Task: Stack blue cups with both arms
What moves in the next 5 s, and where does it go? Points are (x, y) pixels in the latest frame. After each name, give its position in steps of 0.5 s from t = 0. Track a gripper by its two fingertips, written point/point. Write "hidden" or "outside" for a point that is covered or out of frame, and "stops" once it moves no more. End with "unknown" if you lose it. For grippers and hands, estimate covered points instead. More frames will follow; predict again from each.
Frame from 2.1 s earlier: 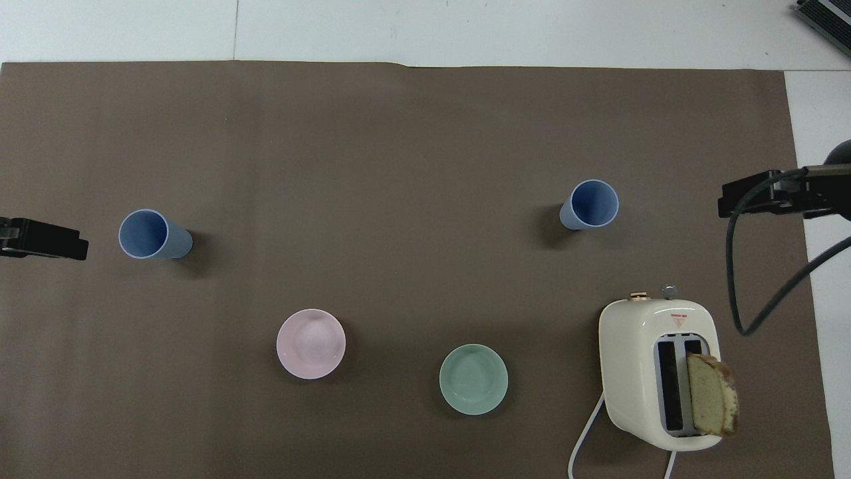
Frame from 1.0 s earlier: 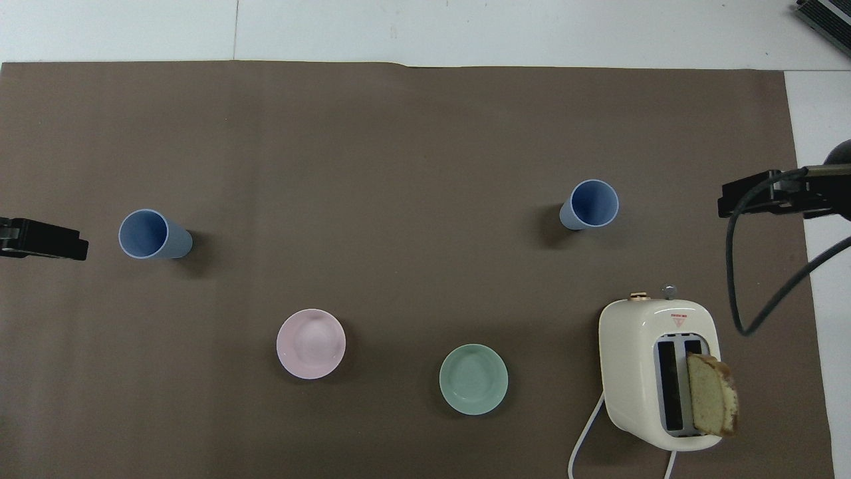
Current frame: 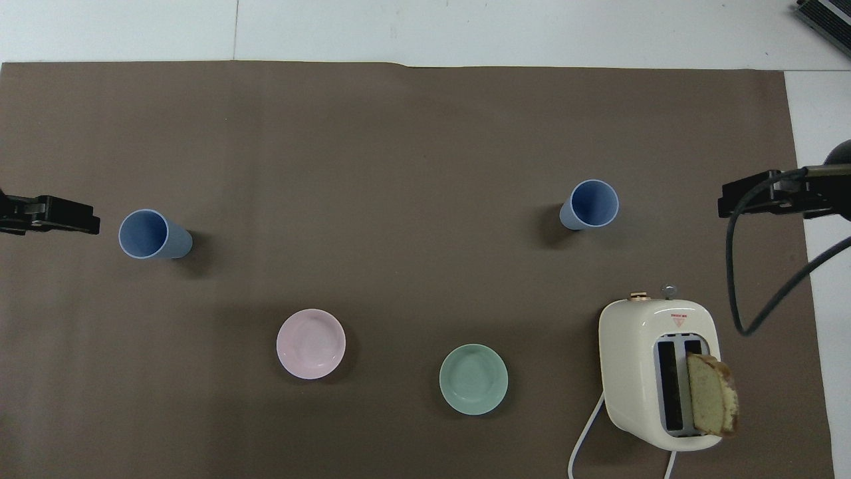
blue cup: (154, 236) (154, 236) (154, 236) (154, 236) (154, 230) (188, 207) (271, 207) (356, 219) (401, 225) stops
robot's left gripper: (88, 225)/(17, 227) (84, 218)/(22, 220) (129, 230)/(77, 232) (138, 242)/(99, 244) (121, 235)/(119, 235) (152, 206)/(149, 207) (258, 210)/(255, 210) (335, 225)/(332, 226) (379, 229)/(377, 230) (389, 223)/(376, 226) (367, 191)/(315, 205)

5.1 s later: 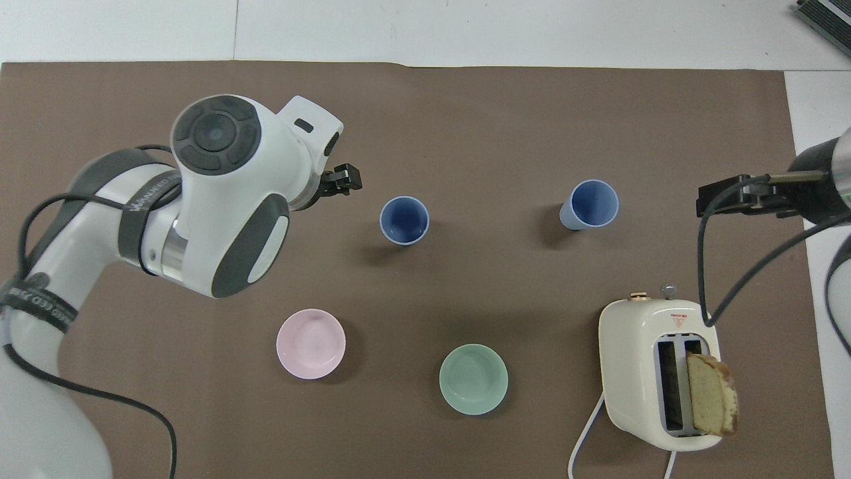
blue cup: (589, 205) (589, 205) (589, 205) (589, 205) (590, 202) (584, 191) (537, 184) (442, 197) (404, 206) stops
robot's left gripper: (345, 187)/(291, 200) (245, 188)/(182, 193) (165, 207)/(99, 201) (123, 220)/(48, 213) (90, 235)/(7, 228) stops
robot's right gripper: (777, 208)/(702, 208) (705, 211)/(646, 213) (666, 204)/(616, 205) (641, 204)/(595, 205) (616, 207)/(602, 208) (605, 198)/(603, 198) (562, 185)/(560, 185) (470, 203)/(468, 203) (433, 211)/(431, 212) stops

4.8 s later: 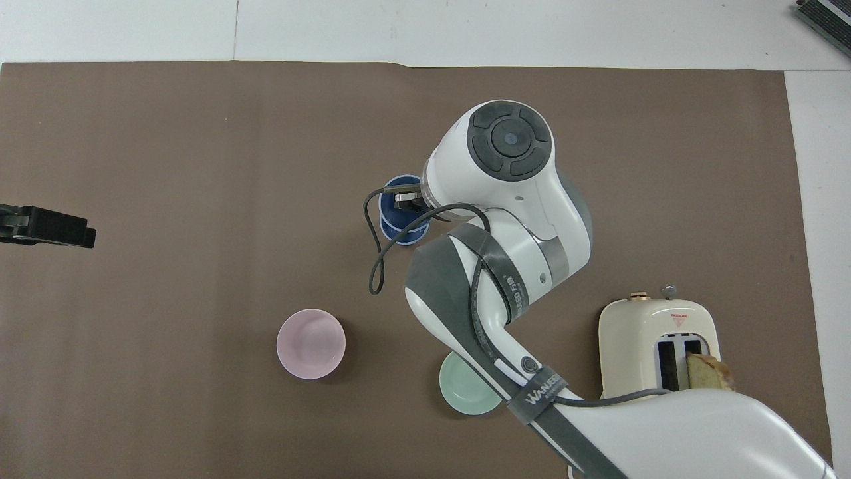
robot's right gripper: (431, 209)/(429, 209) (430, 212)/(428, 213) (434, 216)/(432, 216) (432, 215)/(430, 215) (438, 214)/(425, 215) (444, 214)/(419, 214) (512, 191)/(457, 193) (650, 166)/(583, 171) (730, 192)/(655, 197) (762, 195)/(685, 198) (761, 196)/(685, 199)

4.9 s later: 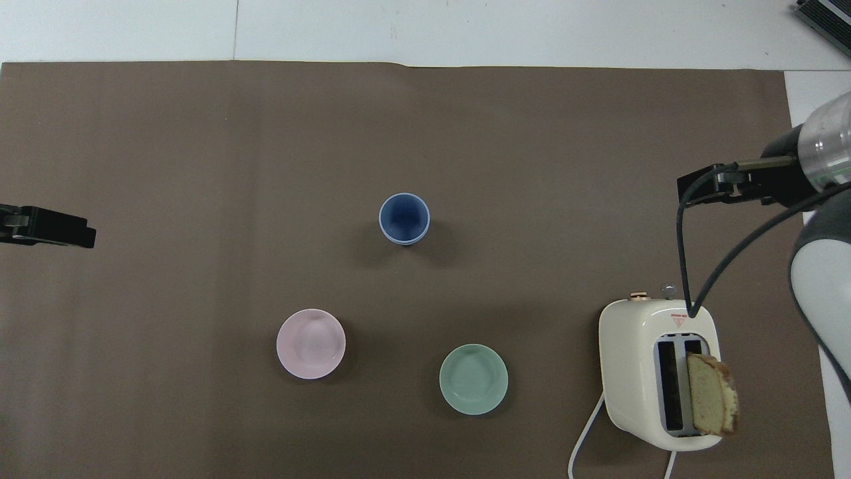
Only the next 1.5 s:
robot's right gripper: (762, 195)/(686, 199) (775, 197)/(702, 195) (784, 197)/(709, 195) (786, 197)/(710, 195)

